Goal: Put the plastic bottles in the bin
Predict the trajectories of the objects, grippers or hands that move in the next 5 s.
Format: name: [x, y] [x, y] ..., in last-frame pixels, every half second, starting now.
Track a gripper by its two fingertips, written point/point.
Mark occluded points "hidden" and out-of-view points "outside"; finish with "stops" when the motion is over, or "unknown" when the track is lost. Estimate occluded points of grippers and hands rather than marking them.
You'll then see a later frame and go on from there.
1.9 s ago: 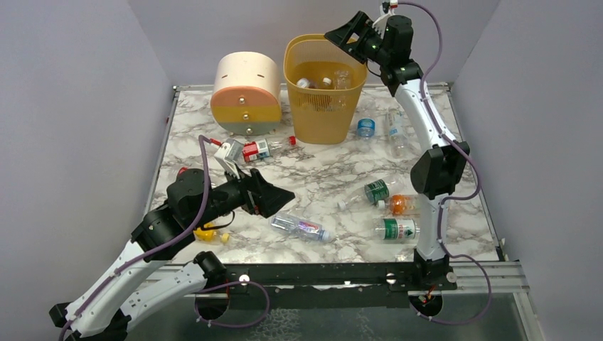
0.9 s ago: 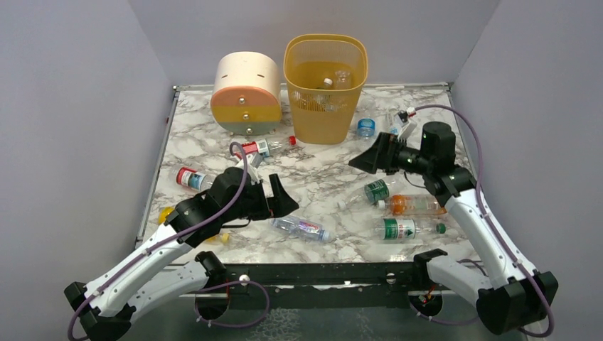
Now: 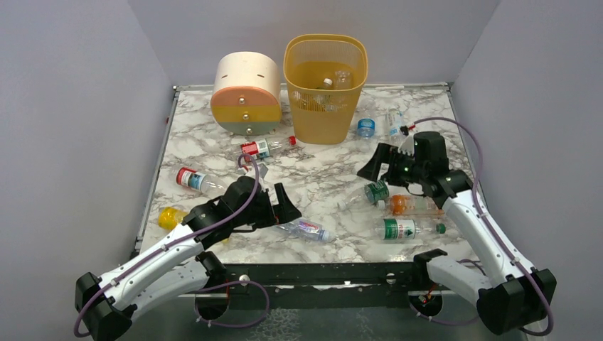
clear bottle with pale blue-white label: [396, 131] [396, 131] [396, 131] [395, 131] [394, 131] [392, 129] [398, 65] [384, 34] [357, 27] [332, 50] [318, 94]
robot's right gripper: [359, 172]/[380, 175] [360, 134]/[378, 137] [386, 107]/[408, 112] [384, 125]/[407, 130] [383, 134]/[404, 138] [387, 130]/[400, 133] [397, 68]/[411, 73] [375, 37]/[384, 43] [339, 32]/[348, 37] [323, 39]/[340, 46] [332, 42]/[351, 48]

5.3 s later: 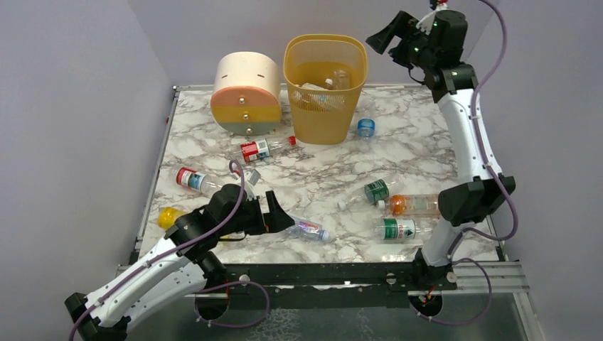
clear bottle with blue label: [366, 129] [366, 129] [366, 129] [367, 129] [368, 128] [377, 107] [391, 45] [352, 38] [316, 80] stops
robot's left gripper: [273, 224]/[294, 223] [274, 222]/[295, 222] [264, 223]/[284, 221] [259, 227]/[280, 224] [259, 227]/[280, 224] [260, 226]/[282, 223] [261, 225]/[283, 222] [260, 224]/[280, 221] stops
robot's right gripper: [368, 40]/[388, 49] [383, 82]/[403, 94] [367, 105]/[386, 114] [355, 118]/[373, 125] [357, 126]/[369, 131] [372, 105]/[384, 110] [381, 41]/[395, 46] [332, 40]/[342, 43] [320, 40]/[338, 43] [338, 45]/[358, 45] [344, 135]/[361, 134]

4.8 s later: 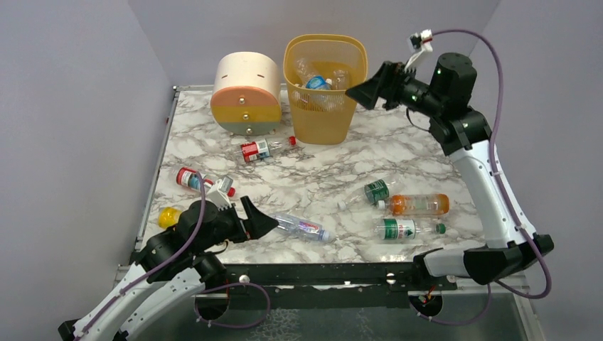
robot's left gripper: [259, 226]/[278, 223] [259, 228]/[279, 225] [261, 204]/[286, 203] [263, 174]/[293, 177] [255, 184]/[283, 186] [254, 202]/[279, 201] [253, 207]/[277, 205] stops
robot's right gripper: [347, 91]/[366, 88] [344, 161]/[360, 160] [342, 162]/[357, 161] [344, 172]/[358, 169] [340, 181]/[354, 176] [315, 217]/[331, 205] [298, 230]/[312, 212] [296, 230]/[310, 211] stops

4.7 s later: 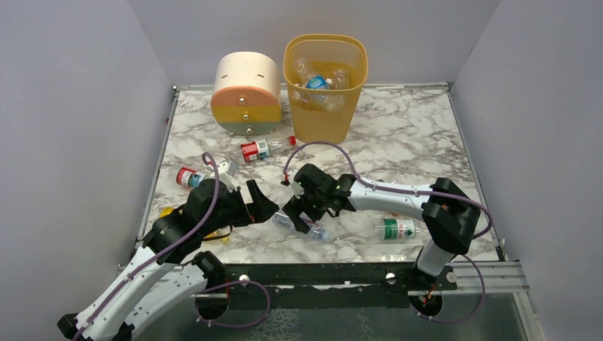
clear bottle with purple label: [301, 226] [304, 225] [306, 222] [303, 213] [295, 186] [300, 134] [325, 70] [342, 34] [342, 68] stops
robot's right gripper: [296, 228]/[311, 208] [296, 227]/[310, 207] [298, 228]/[311, 211] [298, 225]/[308, 212] [284, 195]/[296, 182] [287, 117]/[302, 107] [326, 43]/[342, 42] [335, 28]/[349, 29] [335, 31]/[356, 33] [348, 51]/[371, 52] [353, 115]/[373, 113]

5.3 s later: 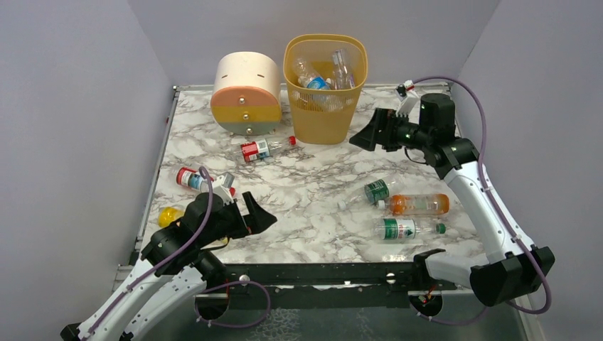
clear bottle with dark green label and white cap: [372, 192] [372, 192] [372, 192] [372, 192] [372, 192] [372, 192] [372, 192] [372, 193] [371, 191] [370, 185] [372, 157]
robot's left gripper: [255, 224]/[276, 219] [259, 222]/[279, 218] [259, 221]/[279, 217] [260, 220]/[280, 216] [277, 216]/[297, 214] [303, 199]/[325, 202] [301, 205]/[321, 210] [290, 212]/[310, 215] [286, 214]/[305, 217] [282, 215]/[302, 218] [279, 217]/[299, 219]
robot's right gripper: [351, 139]/[370, 138] [350, 141]/[367, 140] [349, 143]/[365, 141] [348, 144]/[364, 142] [352, 137]/[371, 138] [359, 144]/[381, 153] [366, 174]/[387, 189] [365, 184]/[386, 199] [363, 180]/[382, 193] [363, 180]/[378, 189] [368, 147]/[381, 155]

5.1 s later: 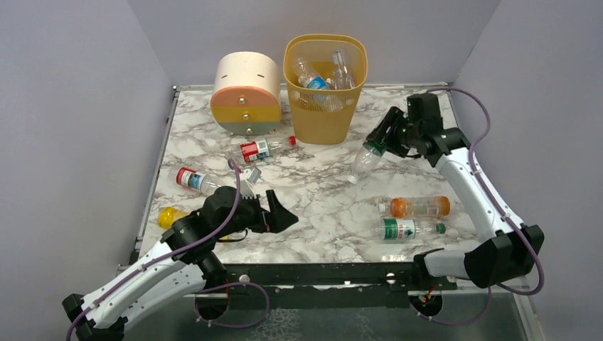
clear bottle with dark green label and white cap: [373, 150] [372, 81] [362, 37] [348, 32] [335, 44] [321, 60] [318, 64] stops
robot's left gripper: [278, 217]/[298, 219] [277, 218]/[297, 220] [274, 220]/[294, 222] [274, 221]/[294, 222] [273, 221]/[294, 222] [273, 221]/[294, 222] [272, 222]/[292, 223] [271, 224]/[290, 226] [272, 233]/[289, 238] [279, 230]/[298, 235] [291, 218]/[312, 222]
robot's right gripper: [370, 137]/[383, 146] [376, 65]/[389, 74] [359, 16]/[371, 25] [347, 17]/[359, 24] [325, 33]/[344, 41] [332, 30]/[353, 38] [357, 71]/[381, 76] [362, 128]/[386, 134] [361, 154]/[383, 162] [358, 153]/[380, 160] [363, 165]/[388, 171]

